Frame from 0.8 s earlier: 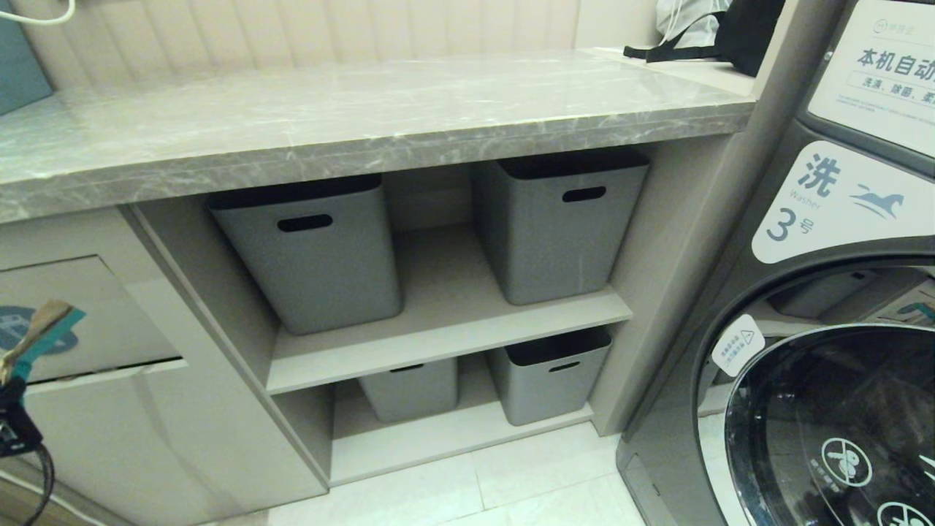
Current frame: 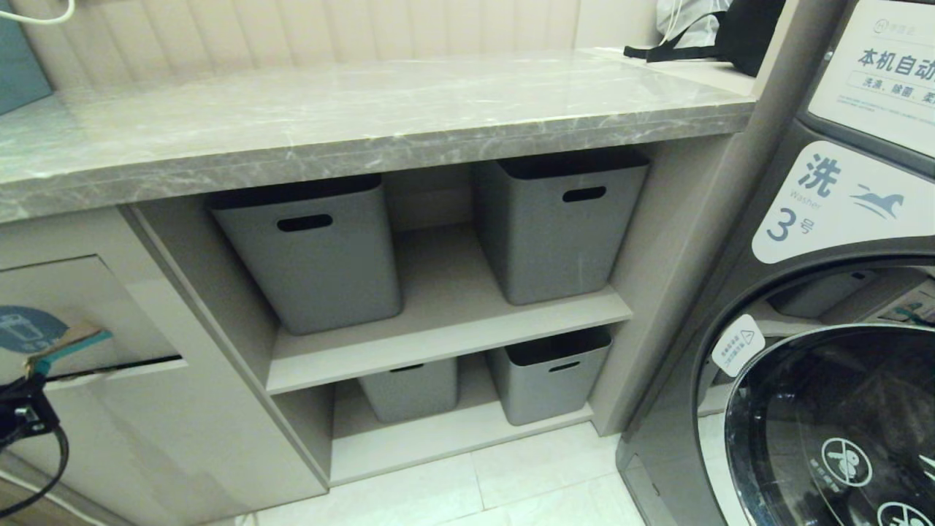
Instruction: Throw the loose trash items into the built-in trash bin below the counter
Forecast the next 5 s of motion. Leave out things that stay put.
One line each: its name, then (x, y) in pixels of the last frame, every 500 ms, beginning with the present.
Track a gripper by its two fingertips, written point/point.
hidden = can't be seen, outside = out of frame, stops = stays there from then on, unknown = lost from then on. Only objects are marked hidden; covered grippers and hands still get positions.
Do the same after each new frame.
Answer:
brown and teal wrapper: (66, 346) (81, 344) (104, 344) (128, 345) (136, 345) (136, 346) (136, 351) hidden hidden hidden hidden
beige trash bin flap: (66, 321) (66, 320) (63, 314) (60, 307) (57, 300) (57, 298) (58, 301) (58, 302) (58, 302) (62, 313) (66, 321)
robot's left gripper: (54, 375)/(58, 375) (71, 361)/(74, 361) (81, 348)/(84, 347) (91, 338)/(93, 338) (104, 330)/(106, 330) (107, 329)/(110, 329) (104, 328)/(125, 329) (88, 325)/(142, 326) (80, 324)/(147, 325) (108, 325)/(110, 325) (89, 334)/(92, 334)

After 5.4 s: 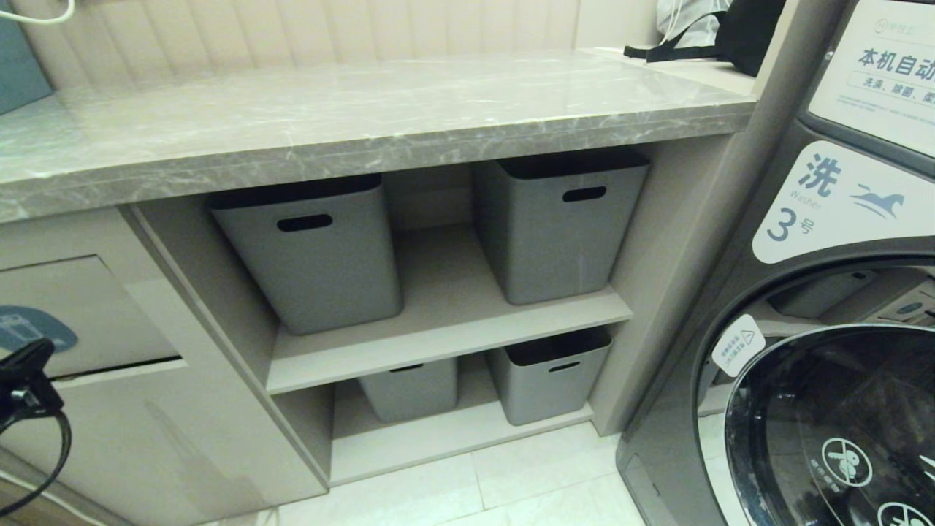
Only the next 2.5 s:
robot's left gripper: (66, 342)/(69, 342) (87, 364)/(91, 364) (91, 452)/(94, 453) outside outside outside

